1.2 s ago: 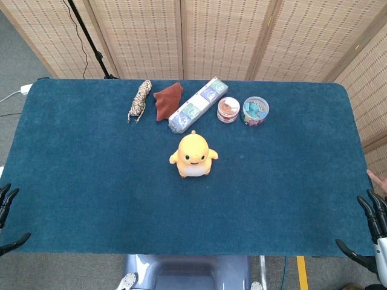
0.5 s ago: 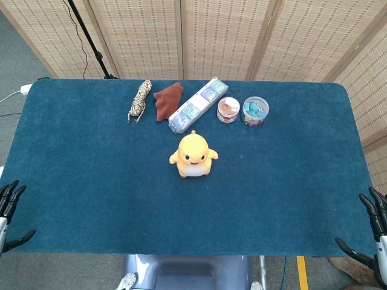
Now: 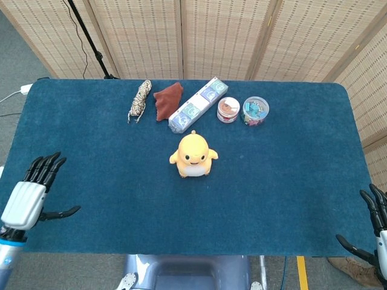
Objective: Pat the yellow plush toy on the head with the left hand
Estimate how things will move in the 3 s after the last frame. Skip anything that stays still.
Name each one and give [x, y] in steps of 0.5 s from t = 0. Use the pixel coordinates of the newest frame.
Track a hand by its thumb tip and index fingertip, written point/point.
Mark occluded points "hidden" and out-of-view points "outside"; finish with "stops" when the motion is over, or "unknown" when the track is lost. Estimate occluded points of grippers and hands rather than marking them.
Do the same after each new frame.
left robot hand: [80, 207]/[66, 158] [149, 173]/[145, 123] [198, 163]/[197, 119] [216, 162]/[213, 123] [220, 164]/[217, 127] [219, 164]/[216, 128] [218, 158]/[216, 116]
right robot hand: [336, 235]/[360, 191] [333, 230]/[353, 184] [339, 223]/[360, 178] [345, 221]/[370, 177] stops

